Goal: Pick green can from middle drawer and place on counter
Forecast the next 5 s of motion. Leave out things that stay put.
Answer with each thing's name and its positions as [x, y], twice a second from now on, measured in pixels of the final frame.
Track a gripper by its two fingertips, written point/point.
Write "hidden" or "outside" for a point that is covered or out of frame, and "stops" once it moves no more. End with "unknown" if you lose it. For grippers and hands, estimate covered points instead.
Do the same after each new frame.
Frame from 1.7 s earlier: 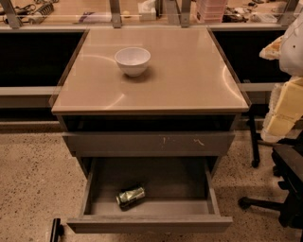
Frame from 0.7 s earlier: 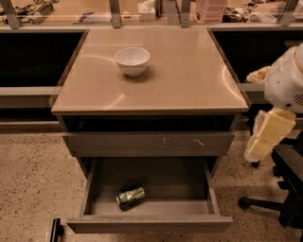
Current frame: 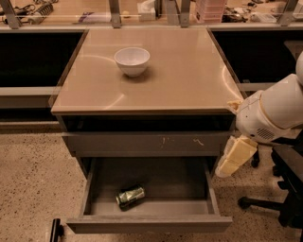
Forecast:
robot gripper: [228, 104]/[220, 174] [211, 123]/[202, 186] [194, 141]/[184, 198] [188, 148]/[179, 201] [182, 154]/[173, 205] [170, 165]/[164, 210] [166, 169]/[159, 211] [165, 169]/[156, 211] [167, 166]/[151, 207] [169, 165]/[150, 206] [163, 167]/[146, 207]

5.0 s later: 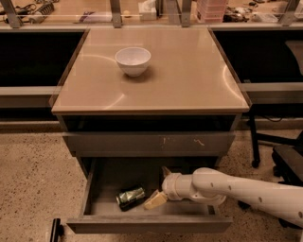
green can: [131, 196] [131, 196] [131, 196] [131, 196] [131, 196] [131, 196] [129, 199] [127, 200] [123, 199] [121, 199] [120, 202]
robot gripper: [163, 167]/[146, 207] [155, 170]/[138, 211] [150, 171]/[133, 212] [146, 171]/[130, 211] [143, 170]/[126, 211] [139, 172]/[124, 212] [136, 178]/[123, 214] [133, 184]/[122, 213] [130, 188]/[122, 208] [130, 189]/[122, 208] [128, 192]/[122, 210]

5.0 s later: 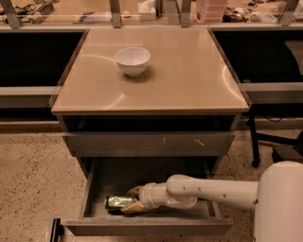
green can: [120, 202] [122, 200] [124, 197] [126, 194] [129, 190] [129, 189] [123, 198] [119, 205] [125, 200] [138, 189] [159, 173]
robot gripper: [128, 192]/[122, 210] [130, 190]/[123, 210] [133, 188]/[125, 209] [136, 184]/[127, 206] [139, 181]/[130, 204] [140, 178]/[131, 203] [133, 184]/[127, 213] [127, 189]/[124, 221] [133, 183]/[130, 216] [147, 171]/[143, 206] [169, 154]/[162, 190]

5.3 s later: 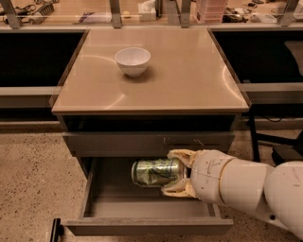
green can: [159, 173] [168, 143] [171, 108] [173, 104] [174, 90] [175, 82] [176, 73] [176, 73] [176, 72] [174, 70] hidden
robot gripper: [169, 154]/[162, 191] [176, 125]/[172, 160] [182, 87]/[176, 124] [183, 83]/[177, 120] [184, 69]/[178, 105] [184, 62]/[180, 96] [184, 54]/[181, 87] [183, 54]/[181, 85] [183, 54]/[181, 84] [182, 52]/[180, 82] [185, 39]/[184, 88]

